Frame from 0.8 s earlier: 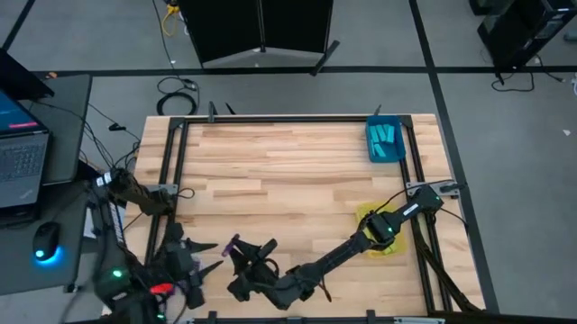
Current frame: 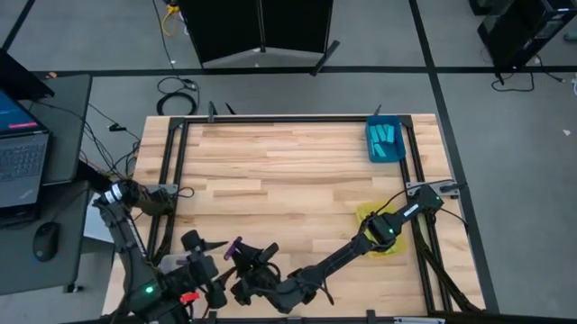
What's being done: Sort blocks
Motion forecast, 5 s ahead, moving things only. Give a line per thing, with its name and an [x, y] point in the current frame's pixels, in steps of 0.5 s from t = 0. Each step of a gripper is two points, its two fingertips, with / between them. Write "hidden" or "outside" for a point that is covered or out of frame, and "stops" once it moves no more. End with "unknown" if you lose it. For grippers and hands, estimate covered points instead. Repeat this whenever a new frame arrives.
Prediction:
purple block: [234, 248] [234, 252] [234, 254] [230, 253] [226, 253] [191, 275] stops
robot's left gripper: [229, 241]/[239, 264] [232, 248]/[237, 258] [232, 251]/[234, 256] [230, 253]/[232, 258] [225, 251]/[227, 256] [186, 278]/[186, 283] [165, 280]/[168, 292] [201, 266]/[204, 284] [244, 267]/[244, 268] [254, 256]/[254, 256] [232, 204]/[232, 204]
robot's right gripper: [230, 247]/[234, 242] [230, 252]/[235, 246] [231, 252]/[235, 247] [229, 254]/[236, 244] [229, 264]/[238, 251] [229, 285]/[235, 270] [231, 280]/[238, 266] [223, 293]/[227, 277] [222, 290]/[222, 289] [272, 271]/[272, 271] [348, 218]/[348, 218]

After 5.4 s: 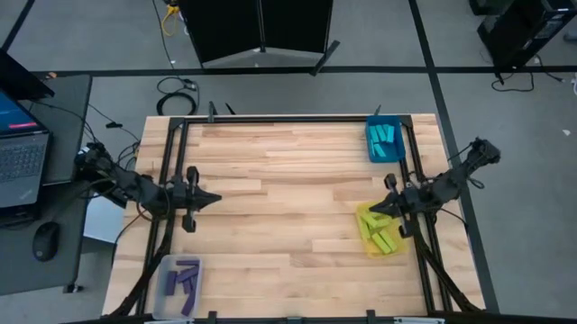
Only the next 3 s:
robot's right gripper: [368, 211]/[368, 211] [371, 206]/[371, 206] [369, 217]/[369, 217] [371, 222]/[370, 220] stops

